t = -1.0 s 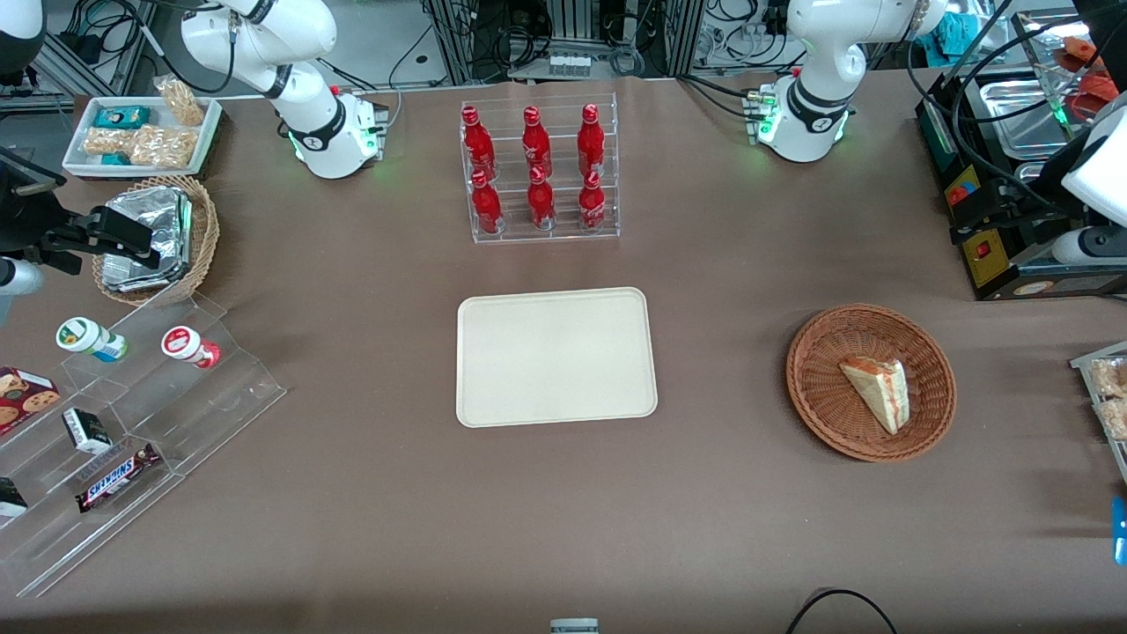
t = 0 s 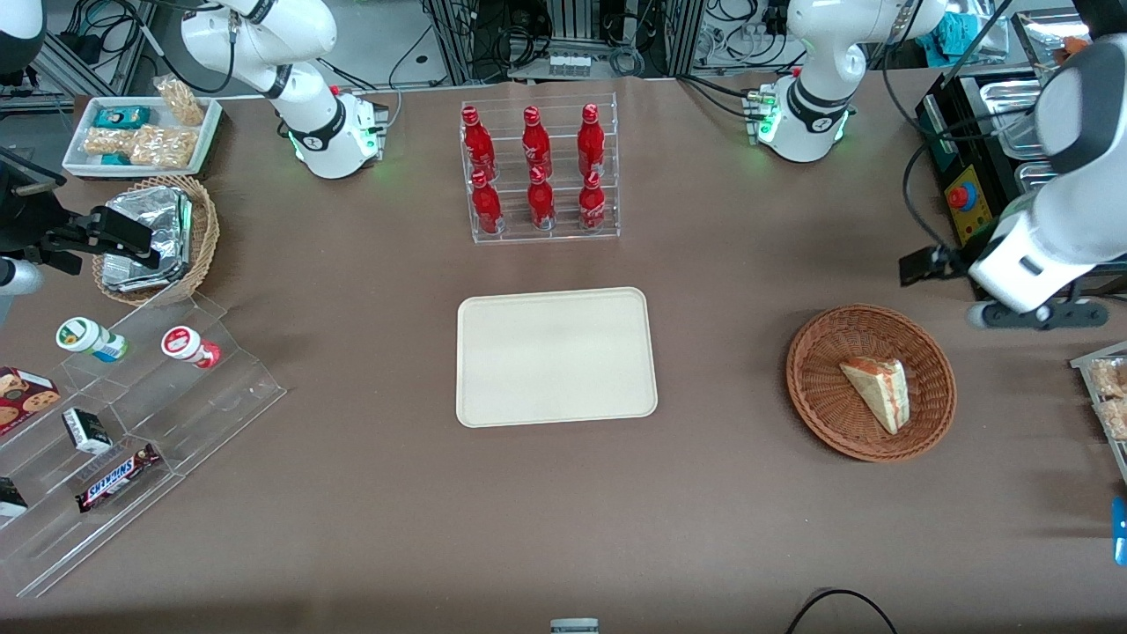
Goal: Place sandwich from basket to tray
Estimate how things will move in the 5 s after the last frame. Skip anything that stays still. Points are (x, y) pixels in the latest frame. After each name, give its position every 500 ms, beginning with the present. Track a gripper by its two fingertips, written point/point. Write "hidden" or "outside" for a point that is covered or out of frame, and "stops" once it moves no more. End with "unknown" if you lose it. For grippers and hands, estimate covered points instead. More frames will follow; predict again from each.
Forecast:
wedge sandwich: (879, 389) (879, 389) (879, 389) (876, 386) (858, 366) (748, 355) (622, 353) (556, 353) stops
gripper: (905, 281)/(970, 280) (892, 343)/(945, 331) (879, 385)/(915, 356) (873, 391)/(893, 371) (862, 358)/(870, 353) (750, 340)/(757, 339) (610, 331)/(618, 330) (546, 334)/(553, 332) (538, 341)/(563, 337) (561, 334)/(612, 322) (669, 335)/(723, 320)

